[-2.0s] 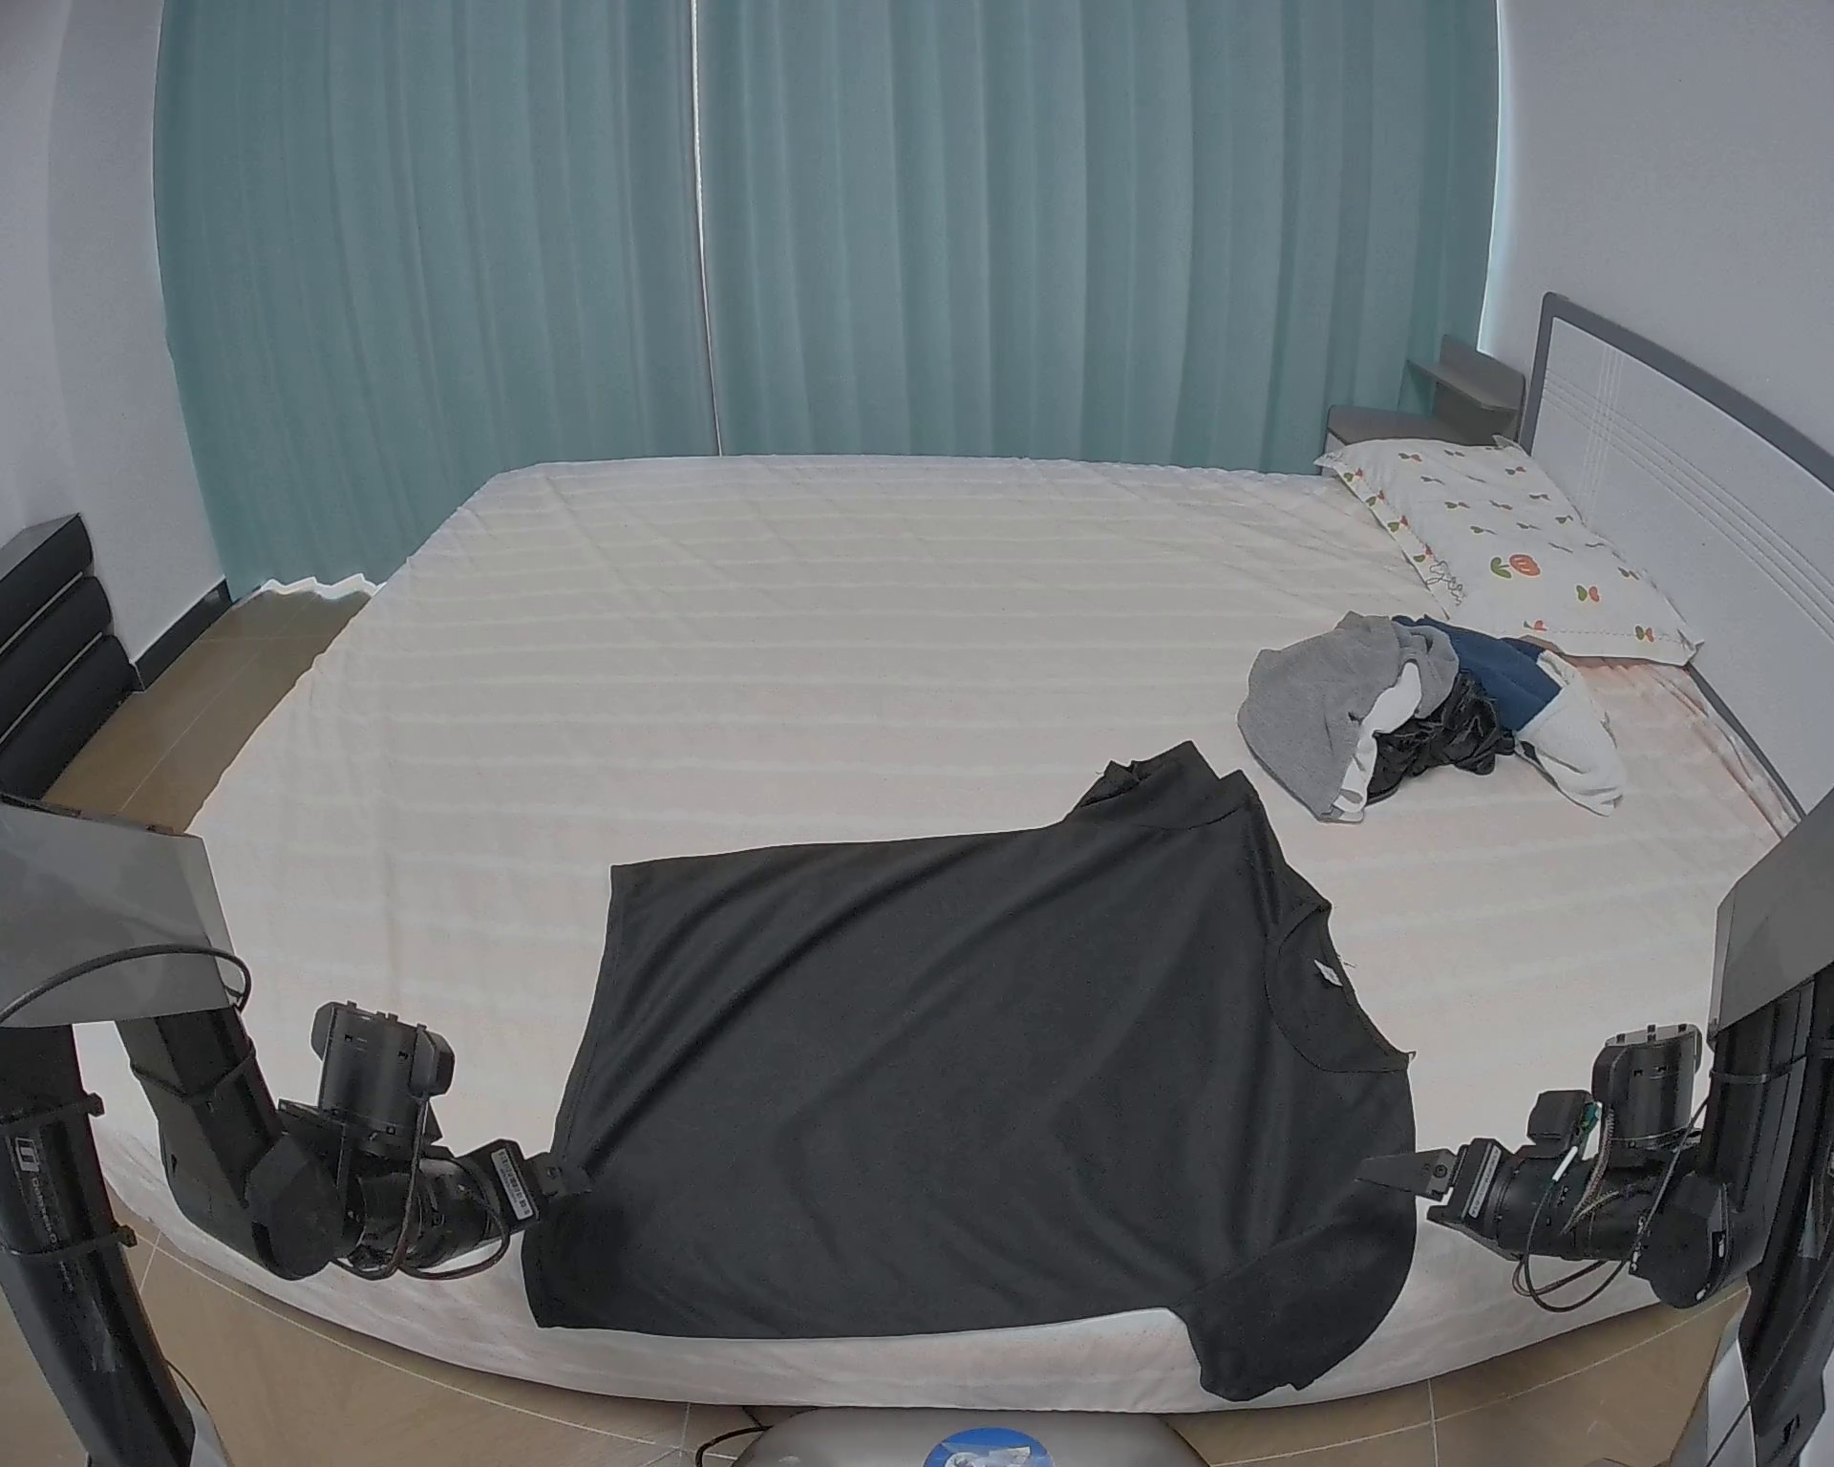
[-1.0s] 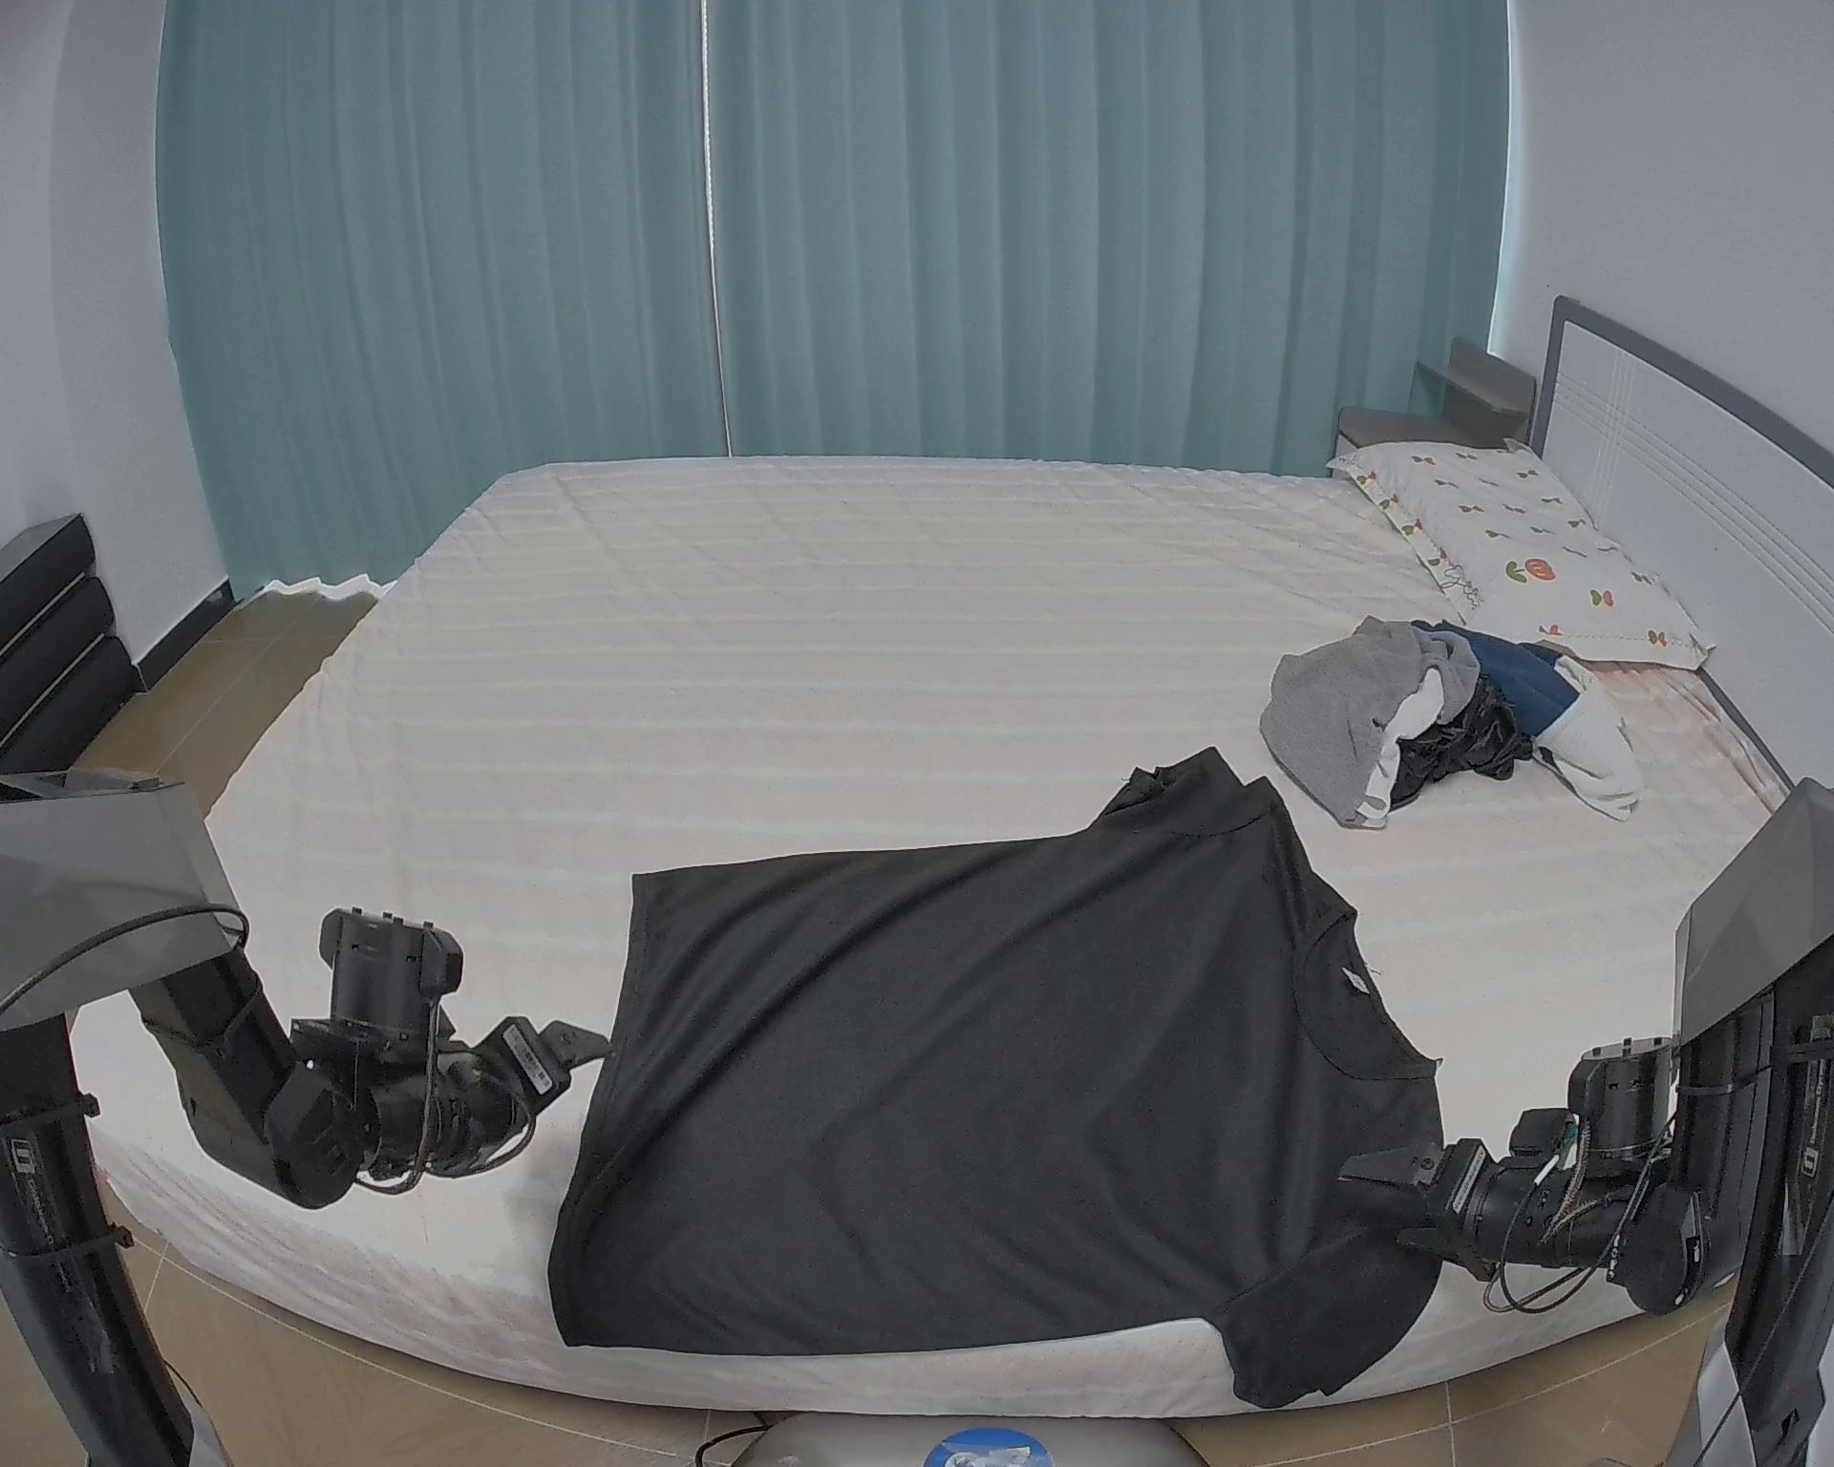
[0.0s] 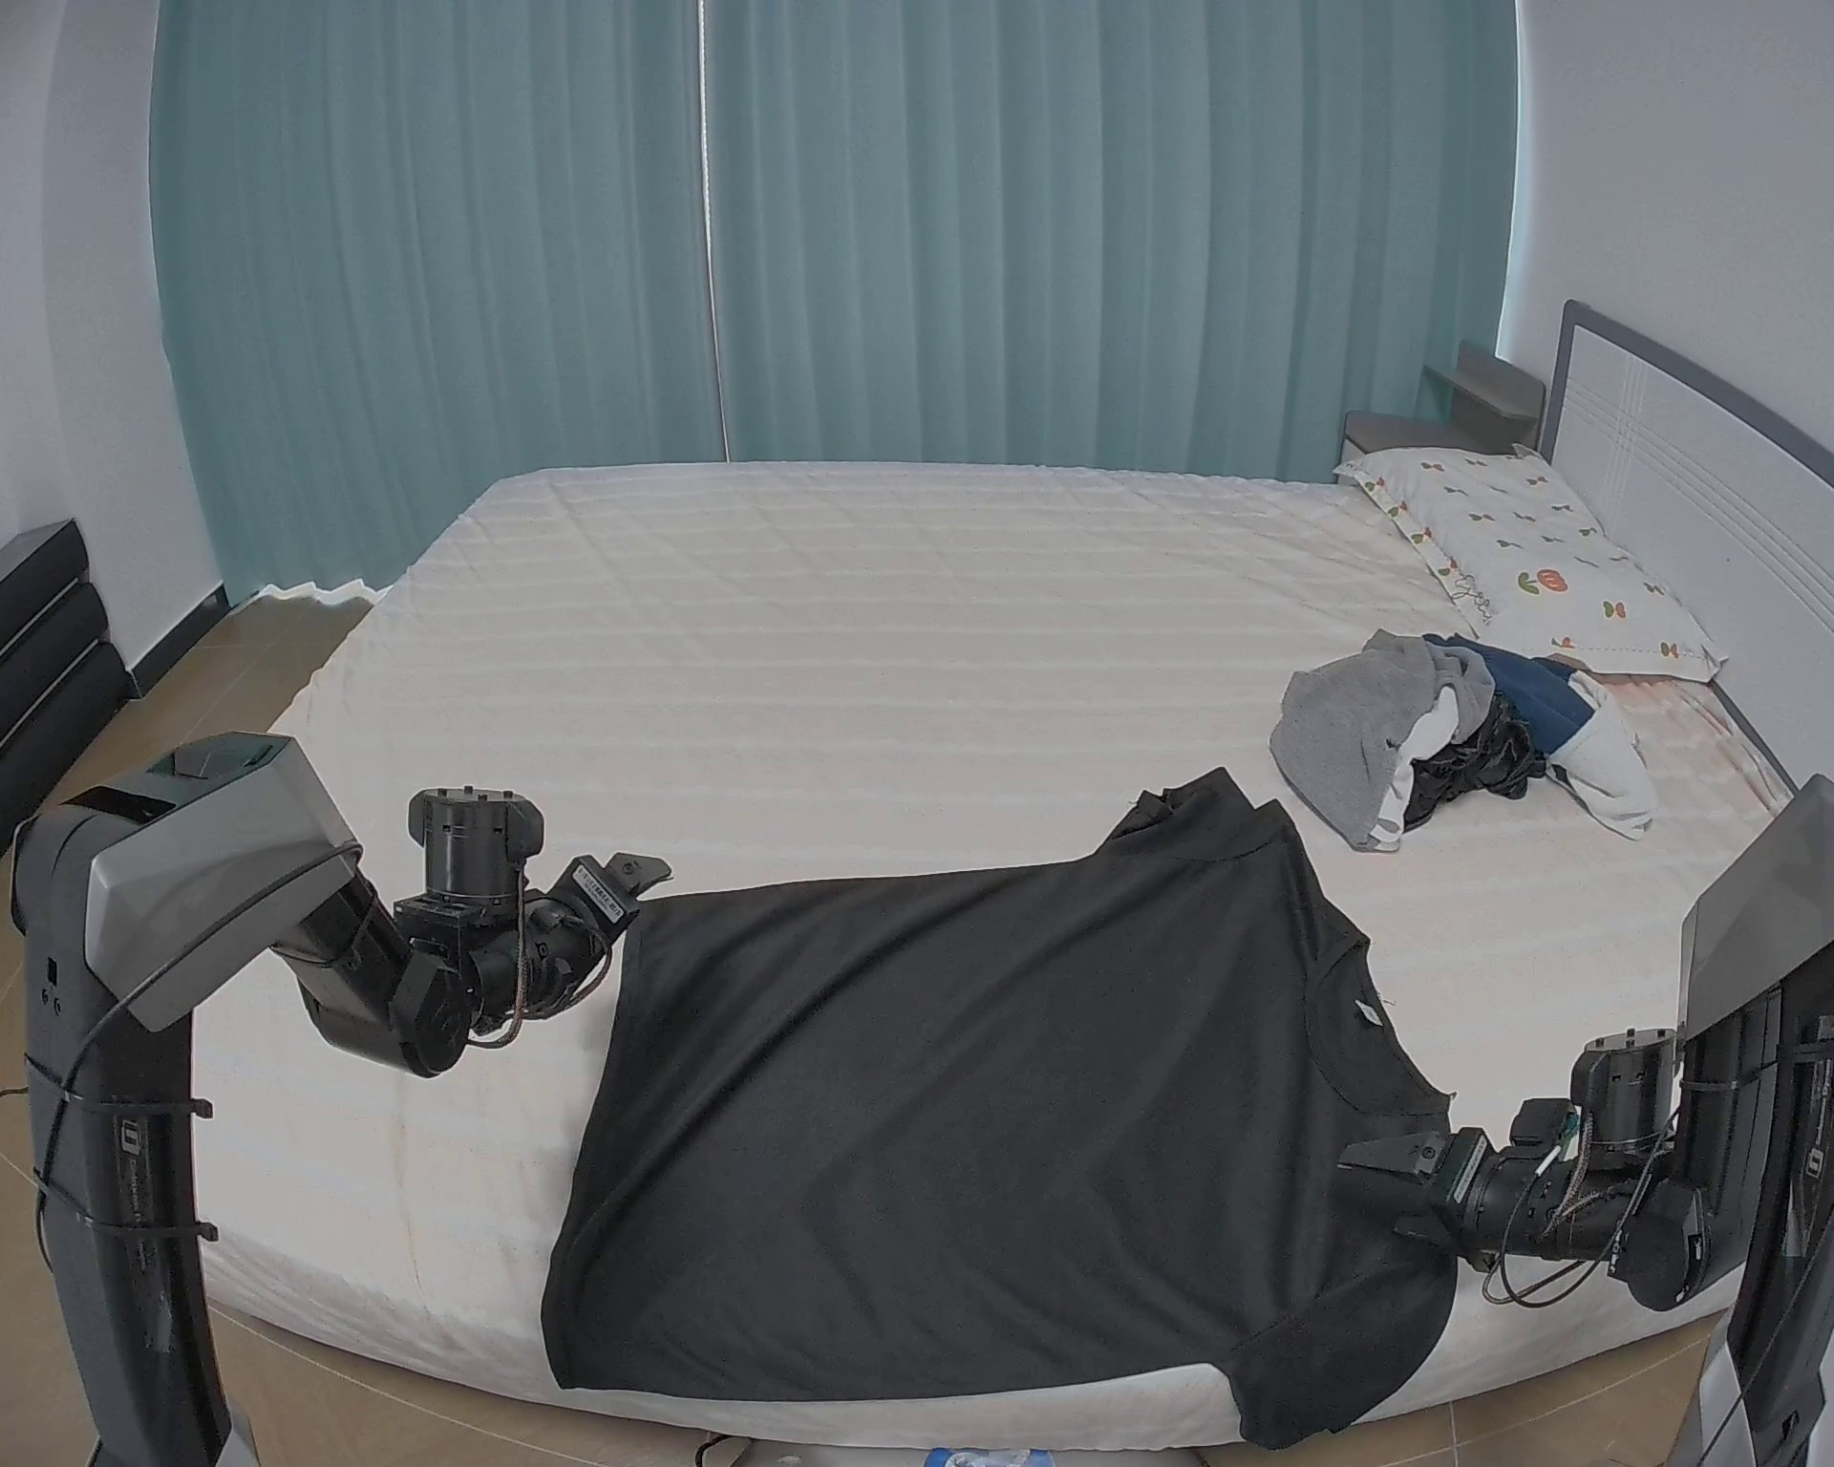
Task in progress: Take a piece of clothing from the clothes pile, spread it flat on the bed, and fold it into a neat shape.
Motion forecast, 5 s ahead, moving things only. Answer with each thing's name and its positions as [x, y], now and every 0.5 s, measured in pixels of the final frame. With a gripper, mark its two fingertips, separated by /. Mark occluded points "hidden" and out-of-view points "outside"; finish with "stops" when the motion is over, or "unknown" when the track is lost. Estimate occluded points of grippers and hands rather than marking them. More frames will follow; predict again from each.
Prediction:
robot's left gripper: [592, 956]/[662, 870] [615, 873]/[683, 792] [616, 910]/[686, 836] [617, 931]/[687, 873] [634, 870]/[639, 867] [612, 850]/[616, 846] [611, 853]/[615, 849] [584, 885]/[646, 825] [567, 911]/[627, 831] [573, 1012]/[640, 923] [582, 1103]/[650, 1010]

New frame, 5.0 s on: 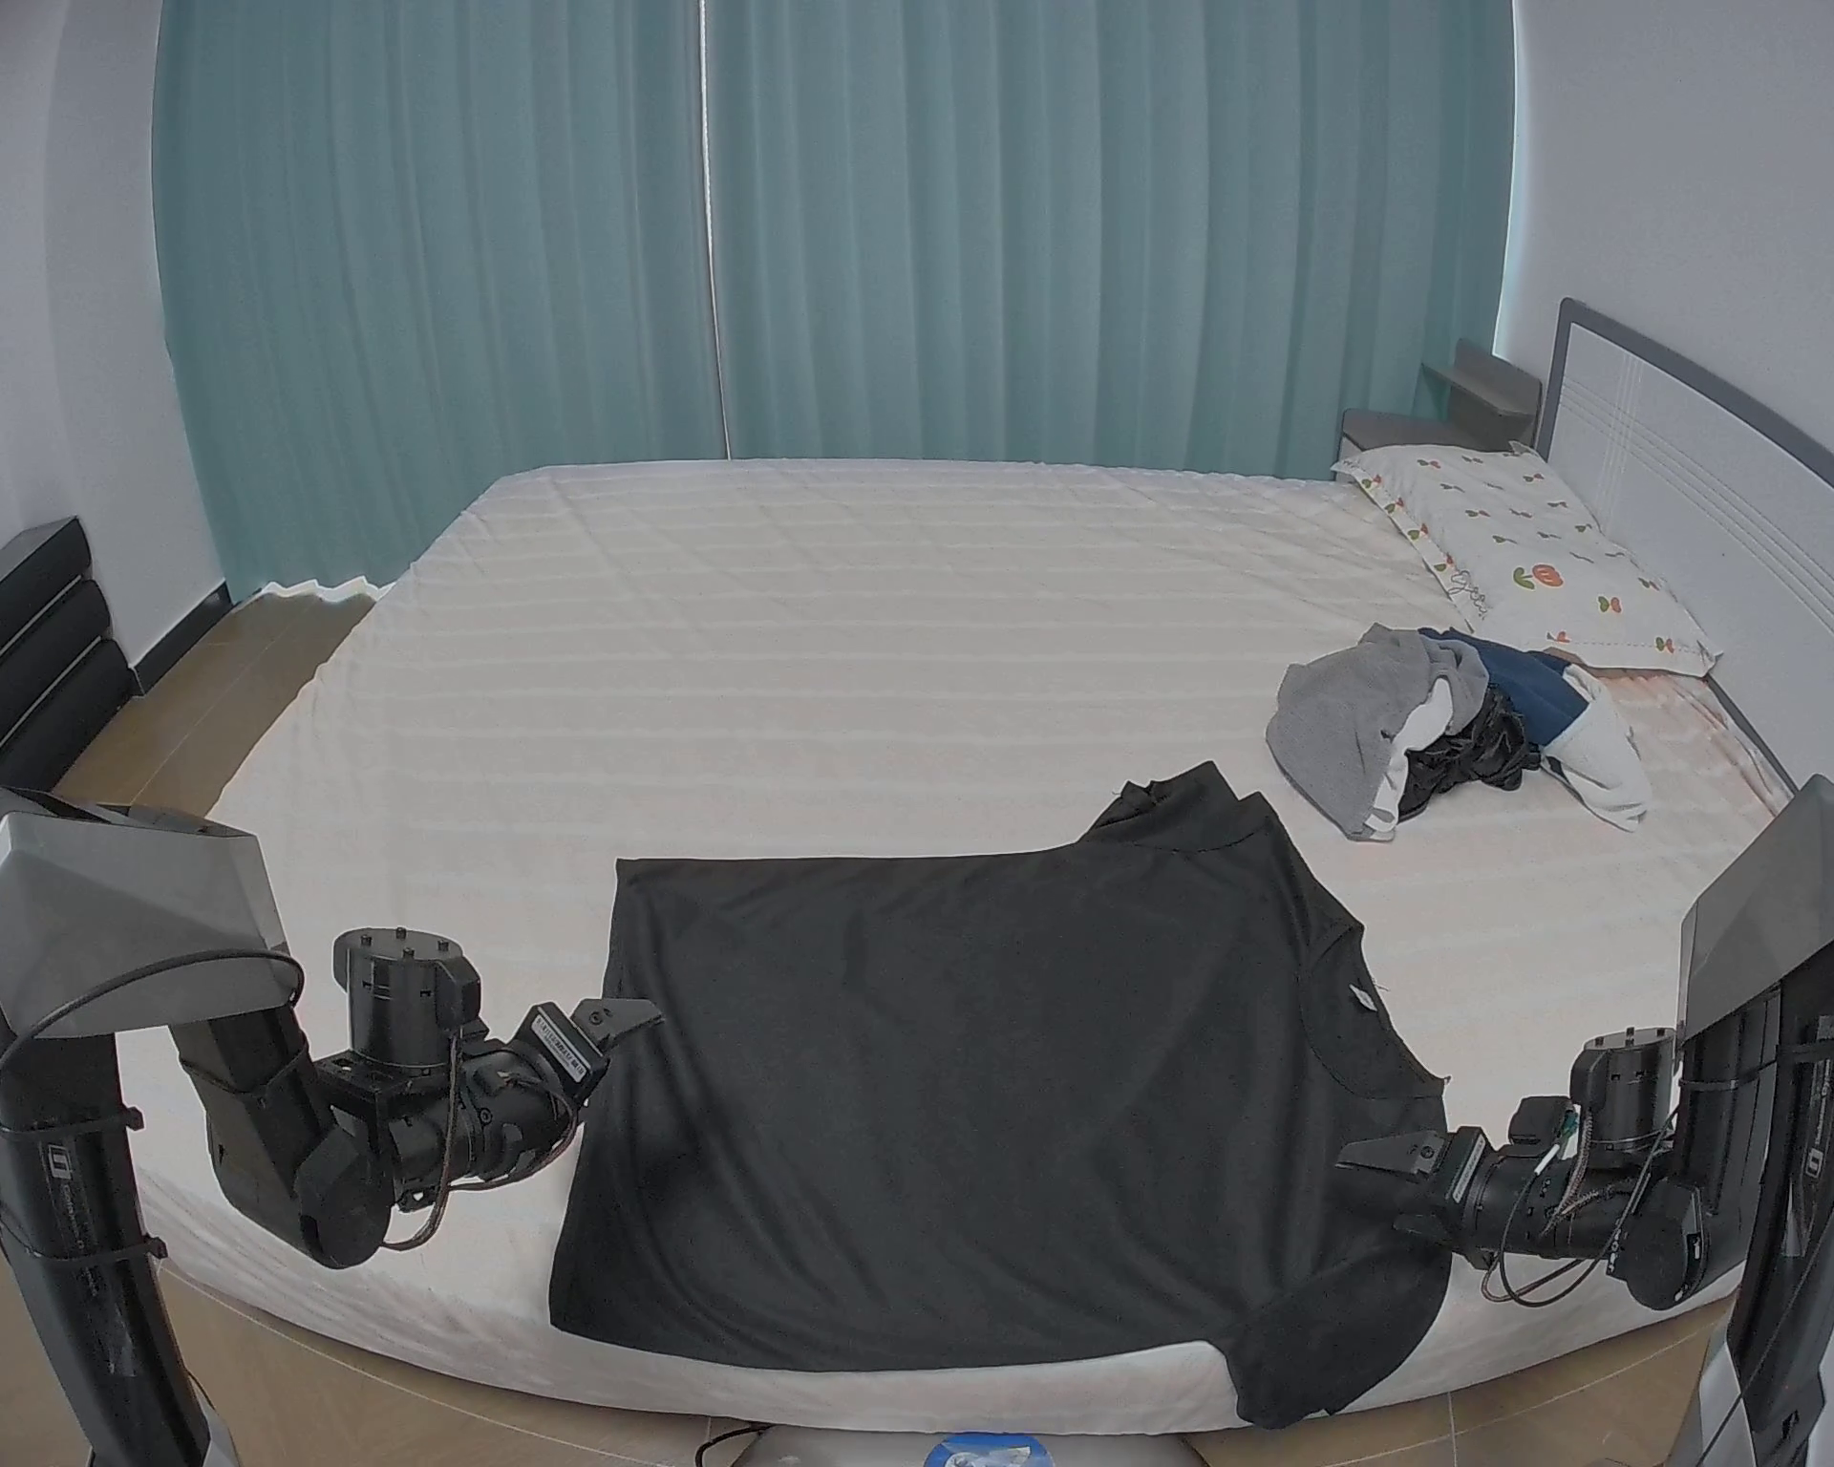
black T-shirt: [1014, 1103] [1017, 1046] [1017, 1041] [1017, 1040] [1017, 1040] [1017, 1040] [1017, 1039] [1017, 1037] stops
robot's left gripper: [582, 1103]/[650, 1010] [571, 1135]/[645, 1051] [541, 1201]/[643, 1162] [563, 1219]/[675, 1202] [574, 1226]/[689, 1220] [621, 1231]/[628, 1231] [618, 1221]/[625, 1220] [631, 1213]/[637, 1211] [629, 1197]/[635, 1194] [621, 1189]/[627, 1186] [616, 1183]/[622, 1180]
robot's right gripper: [1349, 1151]/[1403, 1216] [1348, 1155]/[1402, 1218] [1347, 1156]/[1402, 1220] [1344, 1162]/[1401, 1222] [1343, 1165]/[1400, 1224] [1342, 1167]/[1400, 1225] [1344, 1162]/[1401, 1221] [1412, 1097]/[1464, 1159] [1389, 1133]/[1455, 1184] [1409, 1118]/[1413, 1120] [1423, 1042]/[1426, 1046]

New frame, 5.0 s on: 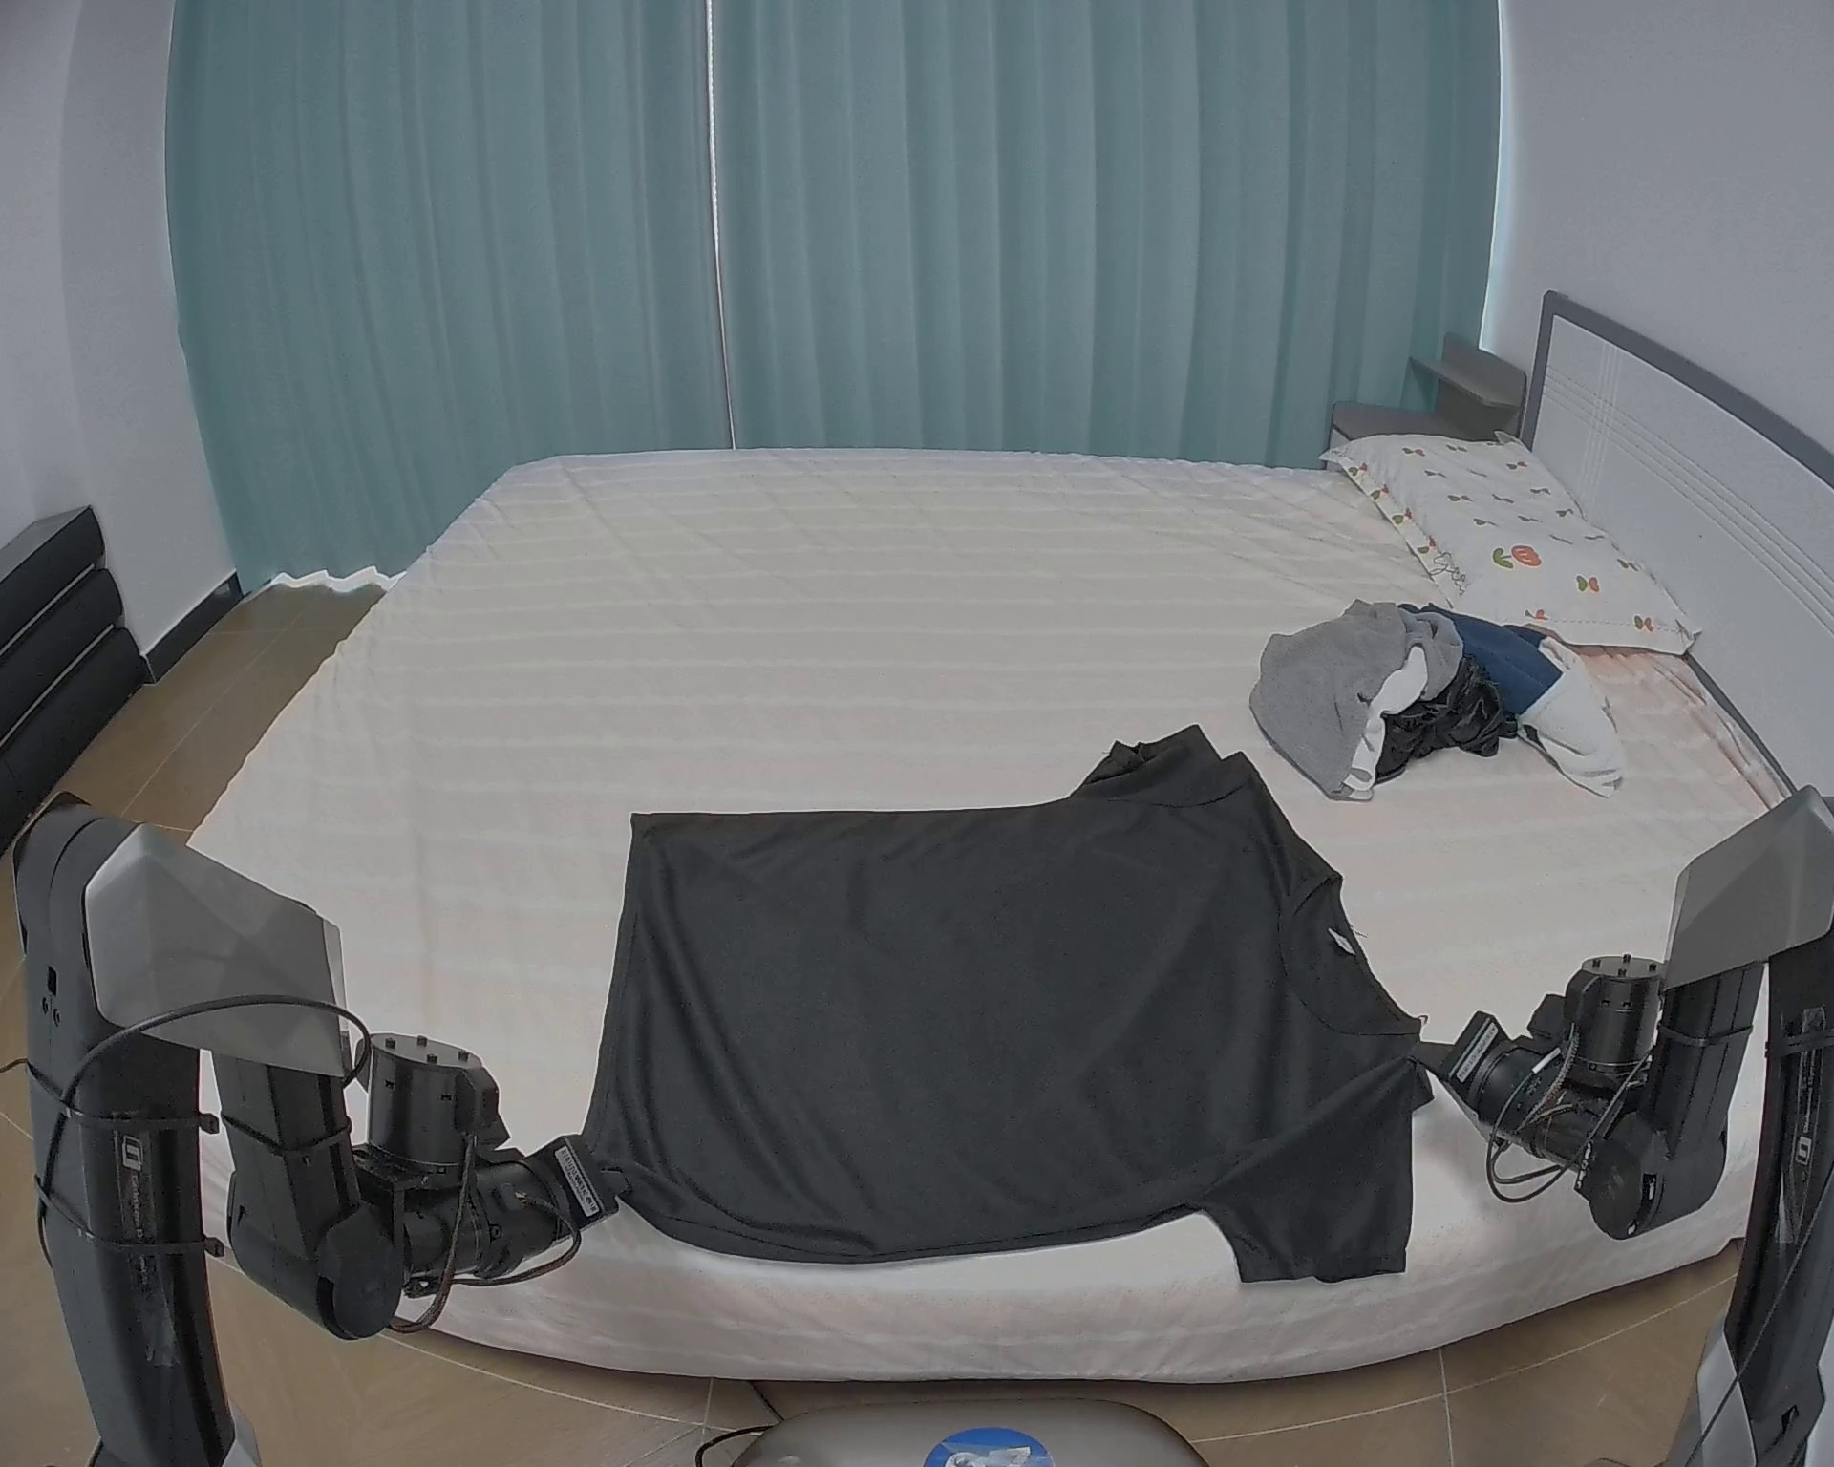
black T-shirt: [1017, 1023] [1017, 1025] [1017, 1026] [1017, 1026] [1019, 1026] [1020, 1027] [1020, 1028] [1014, 1051] [1006, 1078] [1000, 1102] [997, 1112]
robot's left gripper: [616, 1183]/[622, 1180] [616, 1183]/[622, 1179] [617, 1180]/[623, 1177] [617, 1181]/[622, 1177] [613, 1180]/[619, 1177] [586, 1168]/[592, 1164] [557, 1167]/[564, 1164] [519, 1205]/[526, 1204] [508, 1248]/[516, 1248] [500, 1294]/[507, 1295] [494, 1276]/[501, 1277]
robot's right gripper: [1423, 1042]/[1426, 1046] [1385, 1065]/[1443, 1126] [1359, 1144]/[1430, 1175] [1371, 1164]/[1382, 1168] [1404, 1205]/[1408, 1207] [1423, 1198]/[1426, 1200] [1427, 1249]/[1431, 1250] [1433, 1284]/[1437, 1283] [1437, 1321]/[1442, 1320] [1447, 1344]/[1451, 1342] [1459, 1316]/[1464, 1314]

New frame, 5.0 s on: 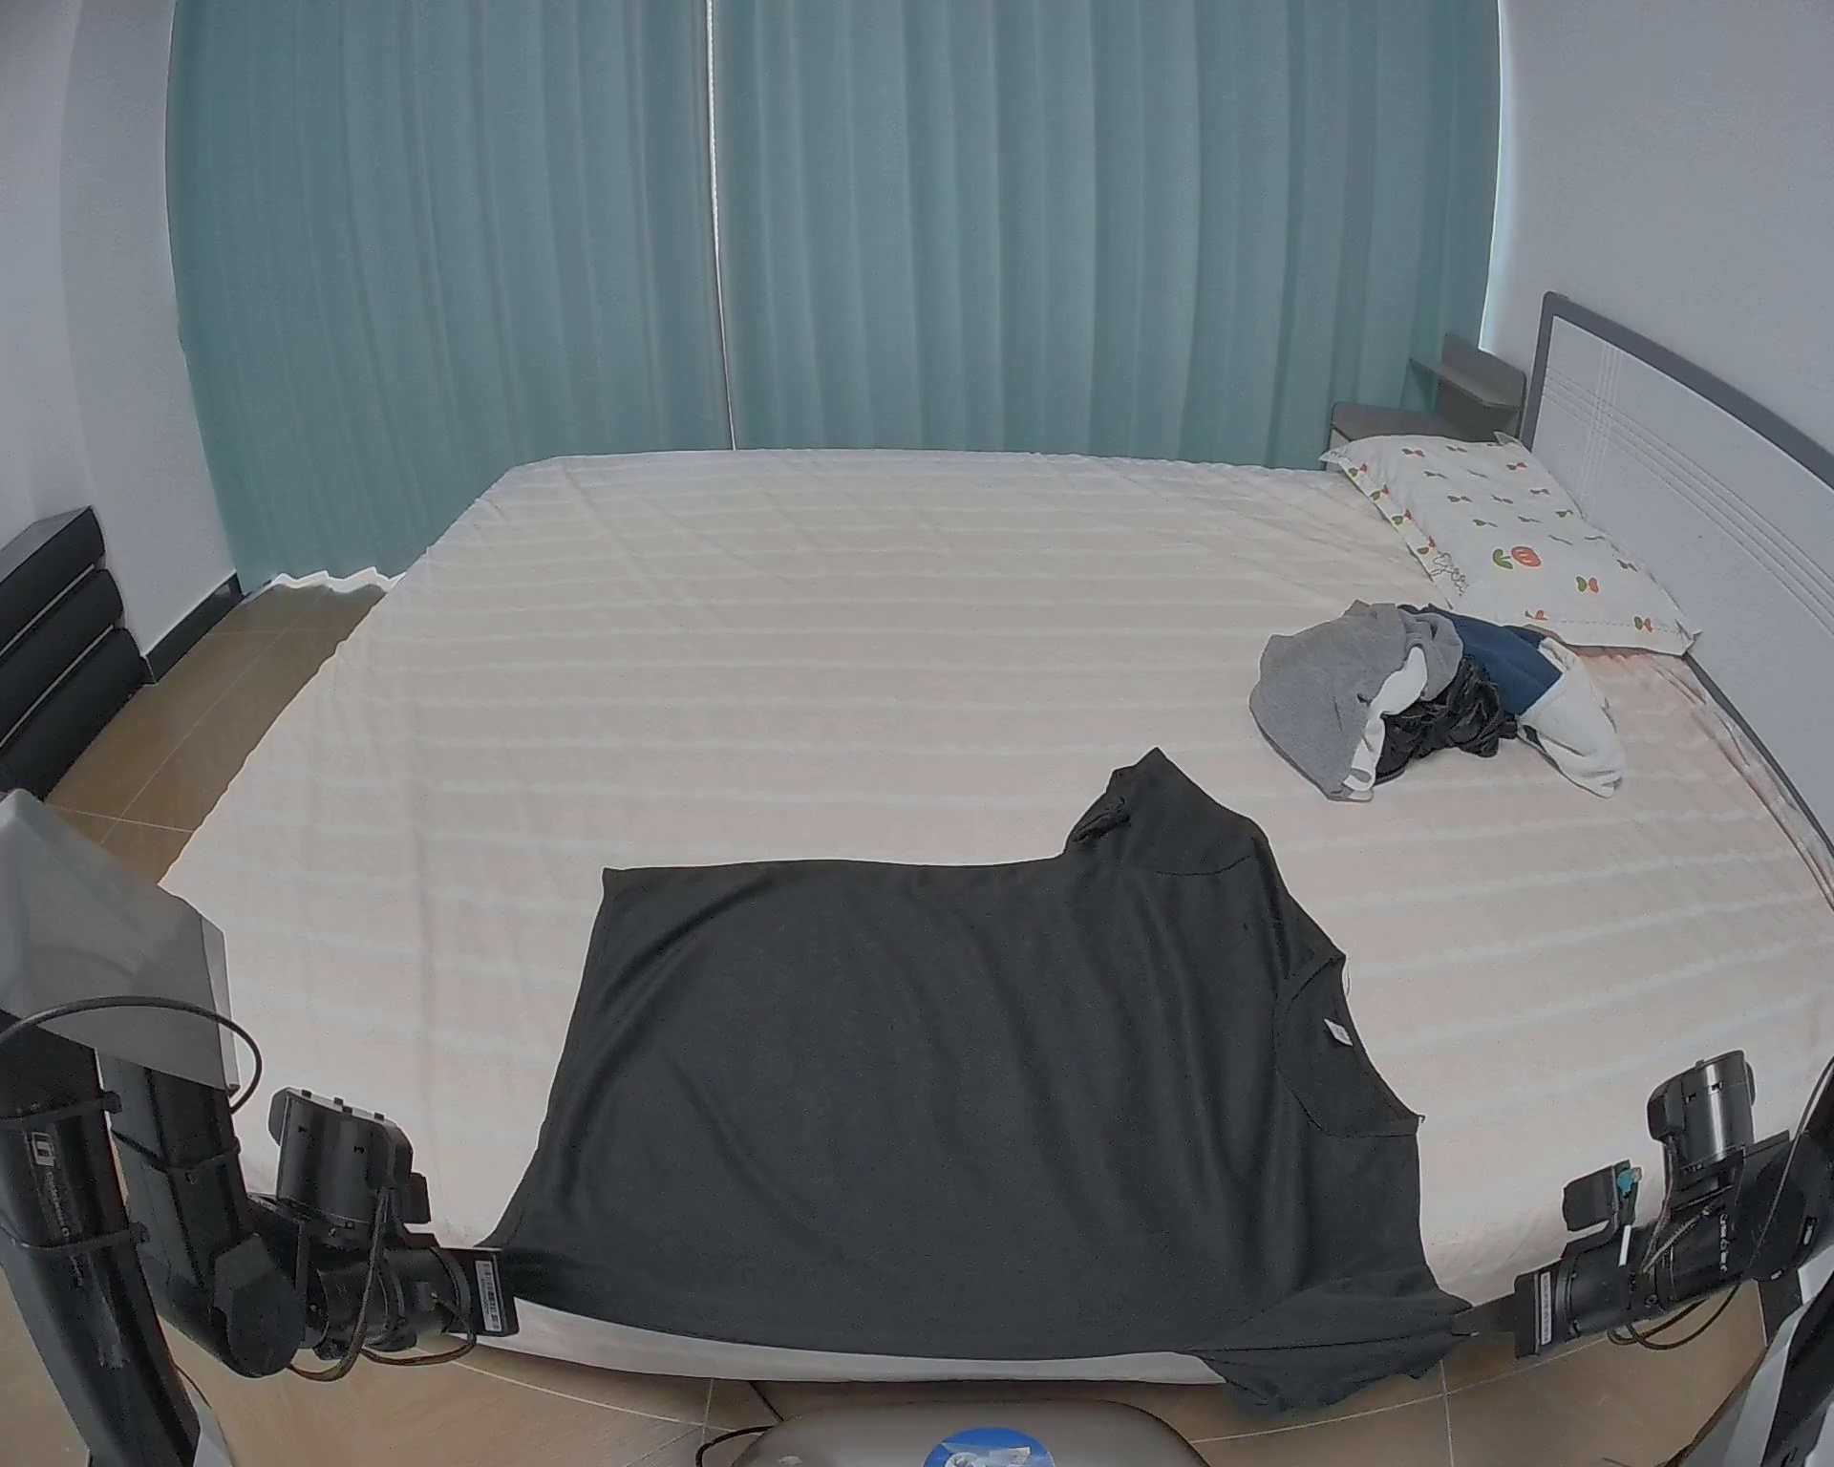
black T-shirt: [997, 1112] [991, 1046] [989, 1040] stops
robot's left gripper: [494, 1276]/[501, 1277] [511, 1132]/[518, 1129] [513, 1114]/[520, 1111] [535, 1081]/[540, 1077] [556, 1069]/[561, 1064] [556, 1062]/[561, 1057] [559, 1071]/[564, 1066] [543, 1088]/[586, 1047] [518, 1112]/[590, 1030] stops
robot's right gripper: [1459, 1316]/[1464, 1314] [1468, 1142]/[1472, 1143] [1460, 1116]/[1463, 1117] [1430, 1086]/[1434, 1087] [1380, 1061]/[1384, 1063] [1368, 1060]/[1372, 1063] [1369, 1043]/[1372, 1046] [1348, 1044]/[1380, 1074] [1350, 1007]/[1405, 1085] [1309, 1089]/[1381, 1166] [1274, 1095]/[1346, 1166]

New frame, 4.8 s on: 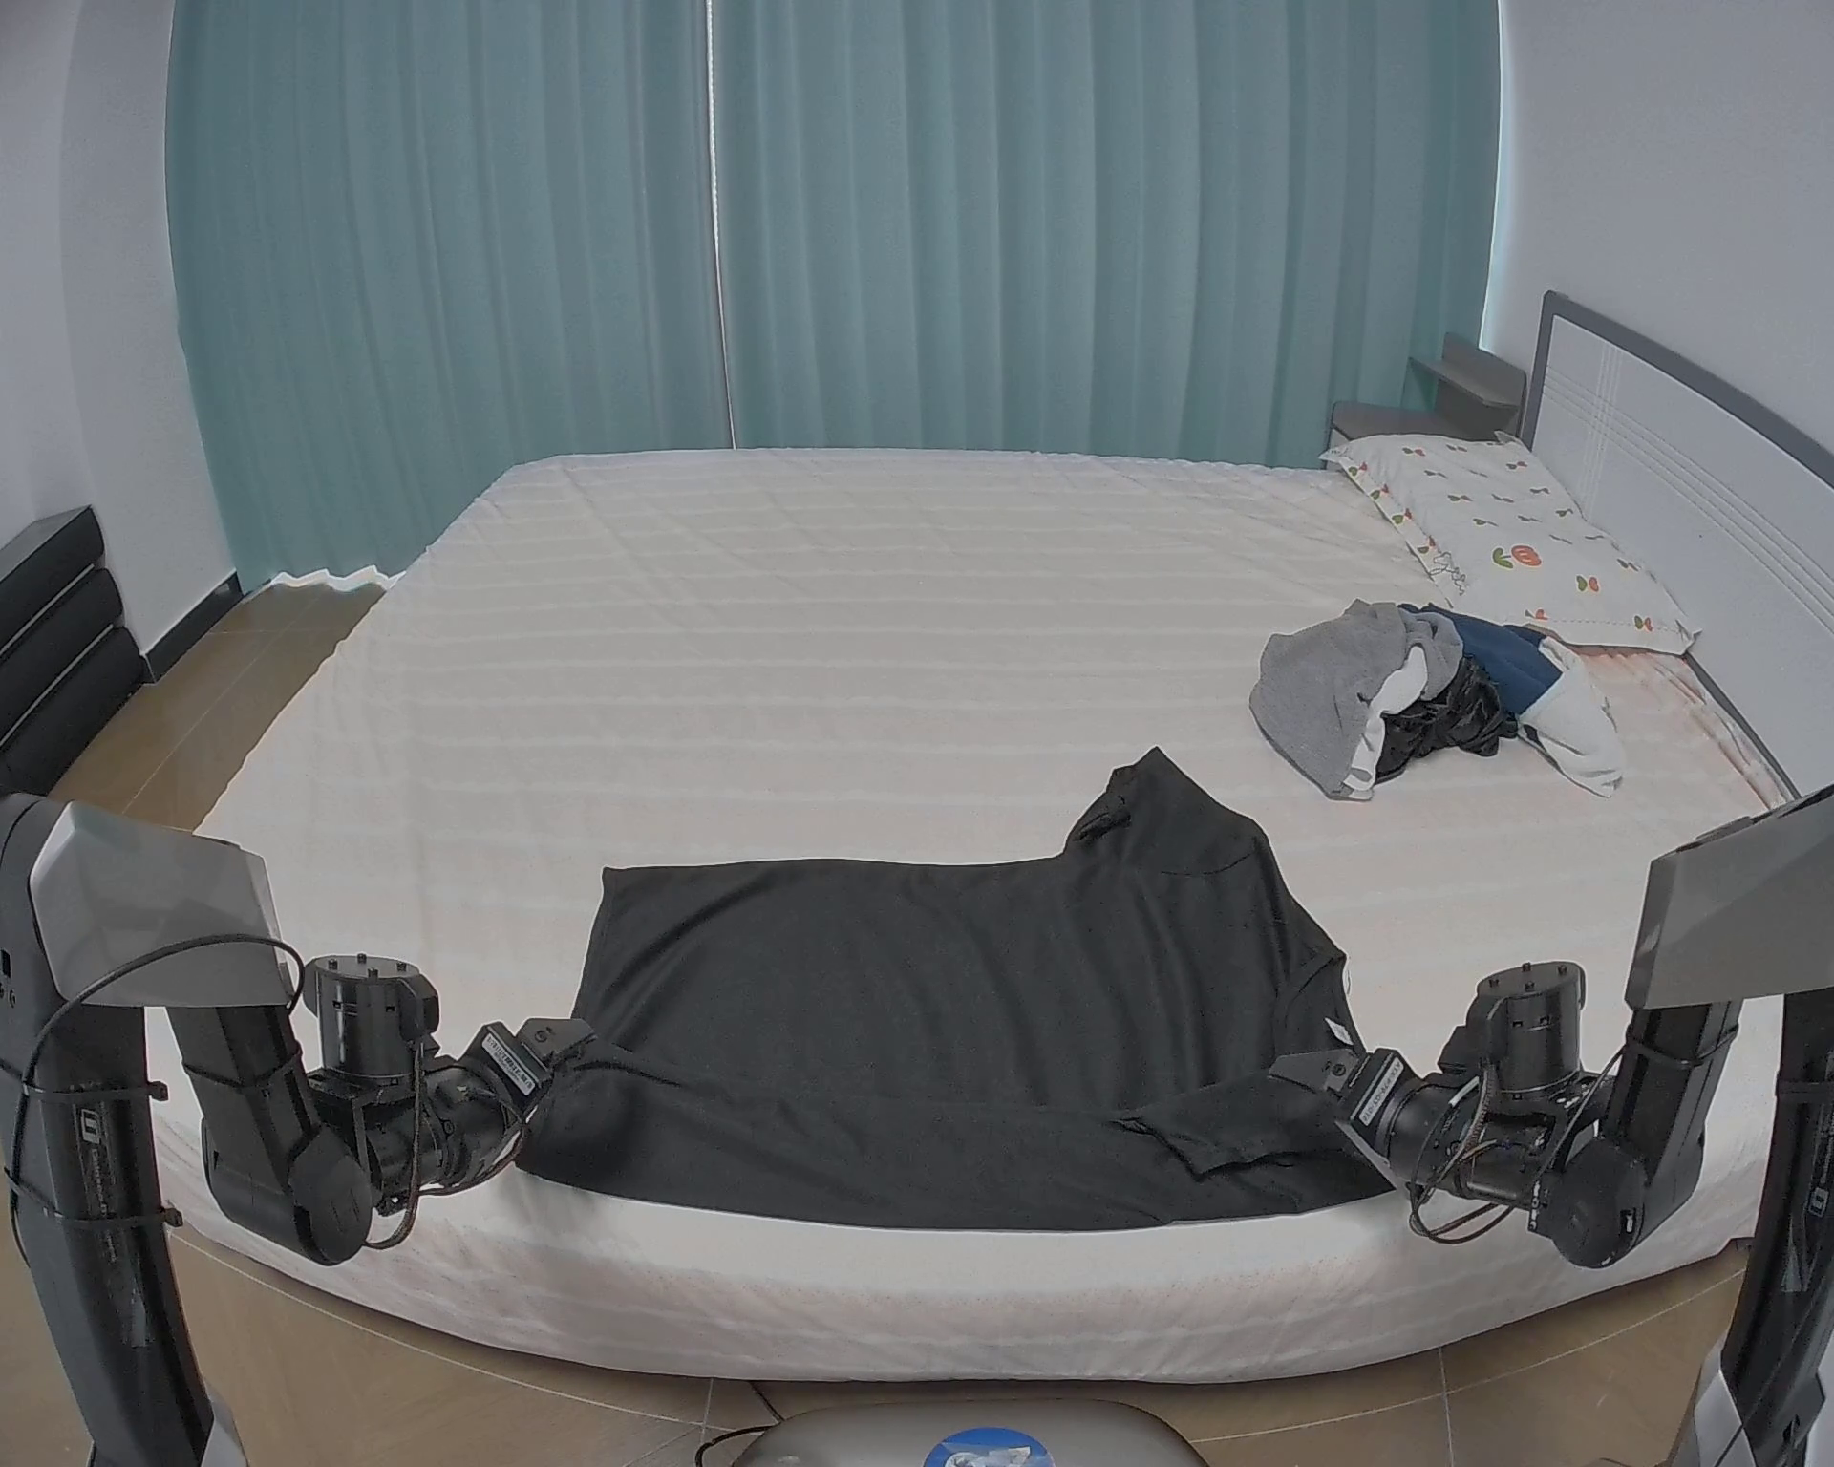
robot's left gripper: [518, 1116]/[585, 1030] [524, 1122]/[591, 1038] [528, 1127]/[596, 1044] [528, 1126]/[596, 1043] [529, 1126]/[597, 1043] [529, 1127]/[597, 1044] [529, 1127]/[597, 1044] [529, 1126]/[597, 1043] [518, 1106]/[579, 1017] [522, 1088]/[575, 993] [502, 1089]/[570, 1009]
robot's right gripper: [1282, 1060]/[1351, 1134] [1263, 1118]/[1340, 1184] [1255, 1095]/[1331, 1163] [1244, 1096]/[1320, 1164] [1249, 1097]/[1316, 1155] [1289, 1117]/[1293, 1121] [1301, 1136]/[1306, 1140] [1269, 1133]/[1352, 1190] [1310, 1032]/[1380, 1099] [1320, 1032]/[1382, 1100] [1315, 1051]/[1378, 1118]

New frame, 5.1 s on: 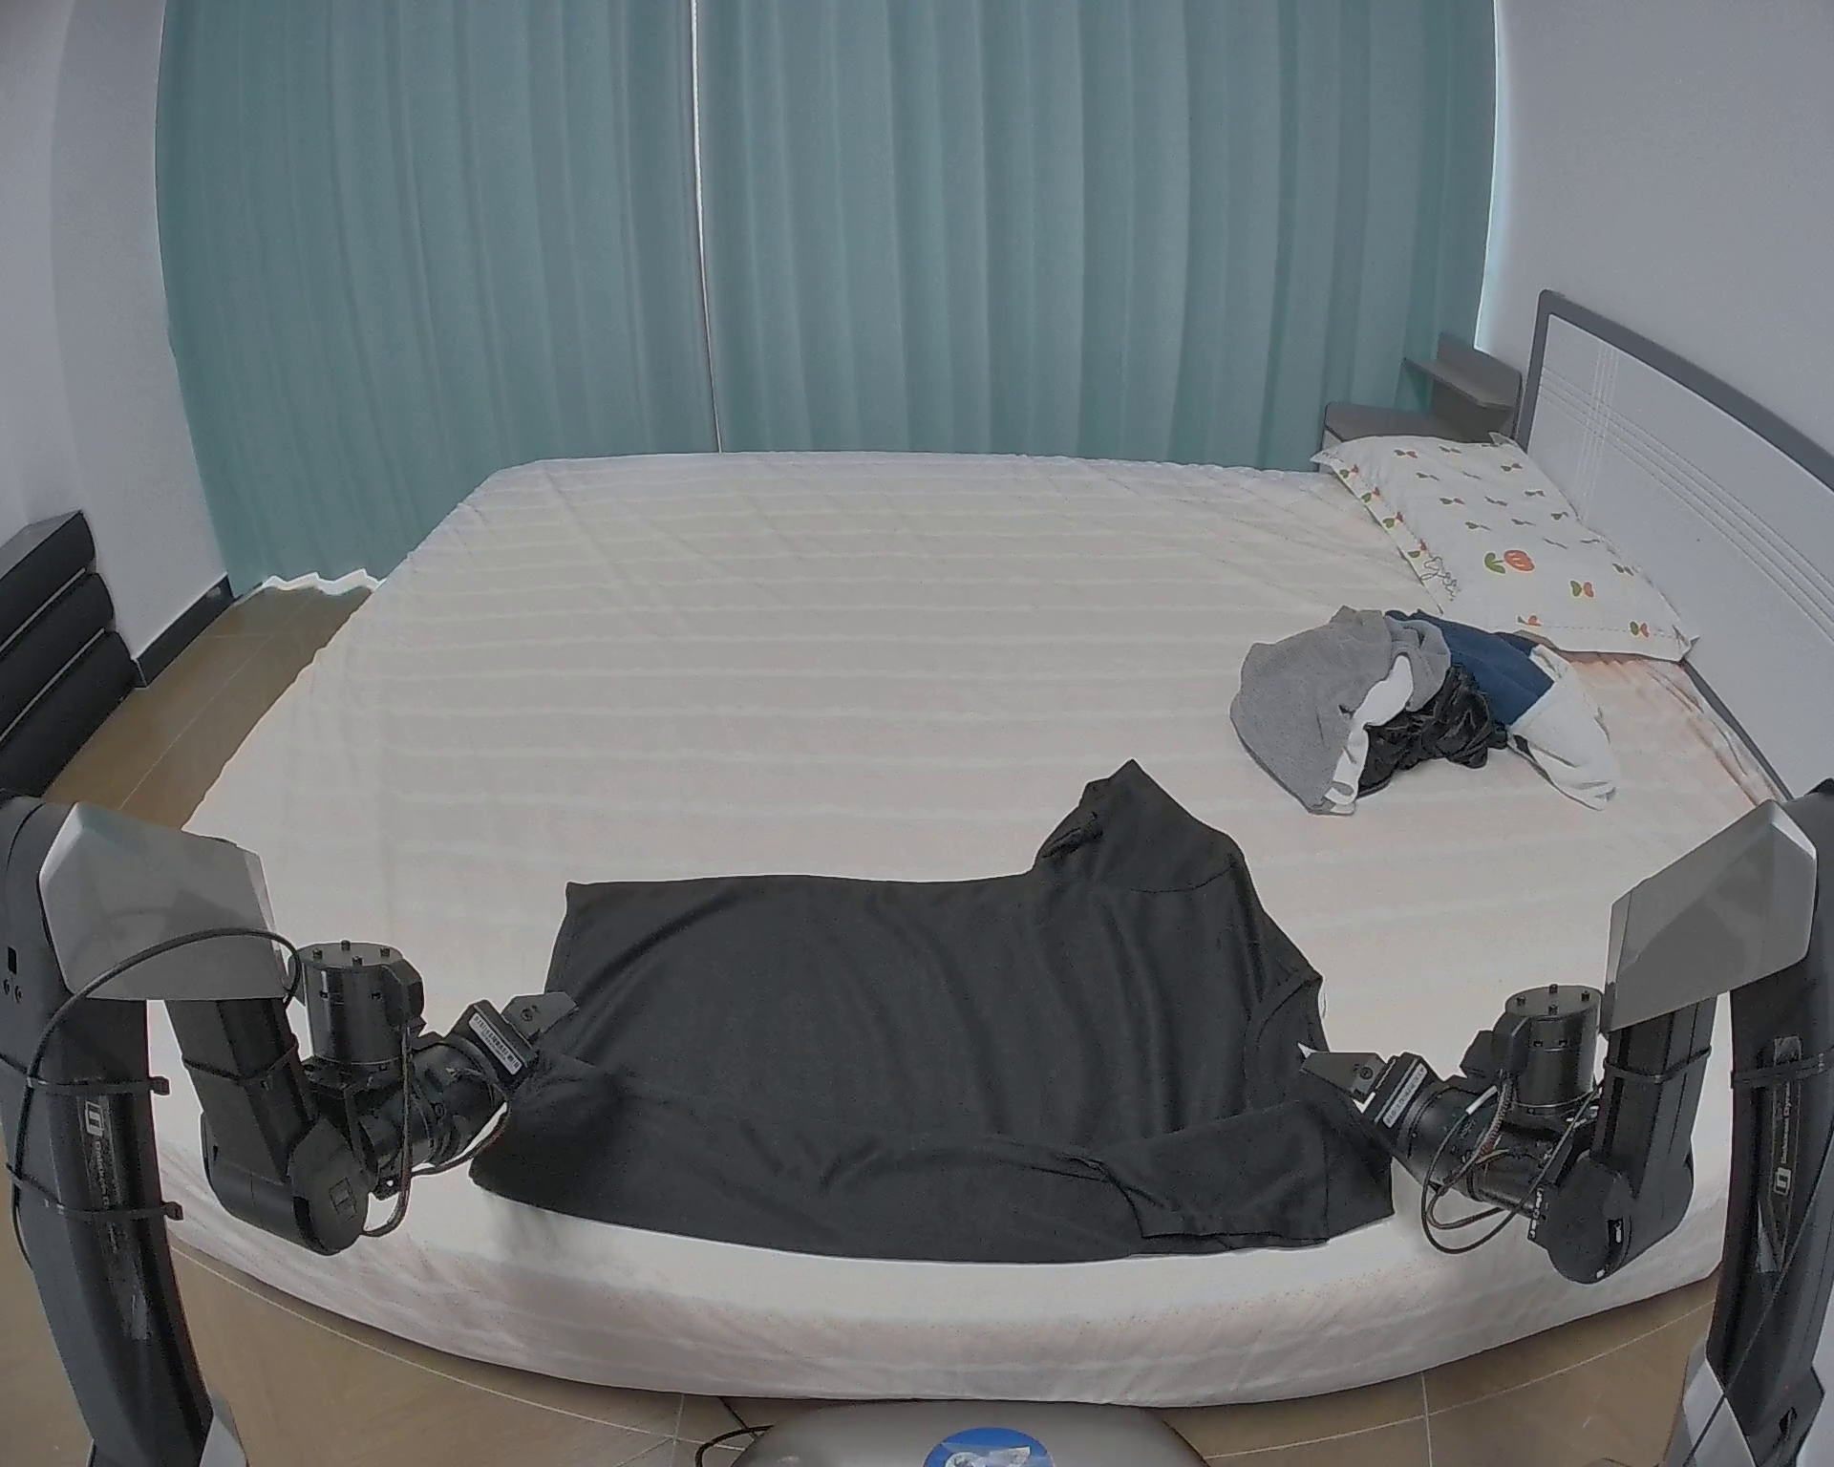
black T-shirt: [949, 1054] [965, 1054] [979, 1070] [986, 1099] stops
robot's left gripper: [498, 1083]/[567, 1003] [485, 1076]/[550, 991] [487, 1084]/[551, 999] [493, 1109]/[570, 1039] [532, 1126]/[620, 1075] [550, 1099]/[555, 1096] stops
robot's right gripper: [1314, 1054]/[1378, 1120] [1320, 1049]/[1383, 1116] [1324, 1039]/[1387, 1107] [1328, 1034]/[1391, 1102] [1322, 1048]/[1387, 1113] [1326, 1045]/[1391, 1109] [1326, 1009]/[1393, 1066] [1326, 1037]/[1390, 1087] [1309, 1097]/[1379, 1129] [1309, 1140]/[1383, 1162] [1321, 1147]/[1389, 1165]

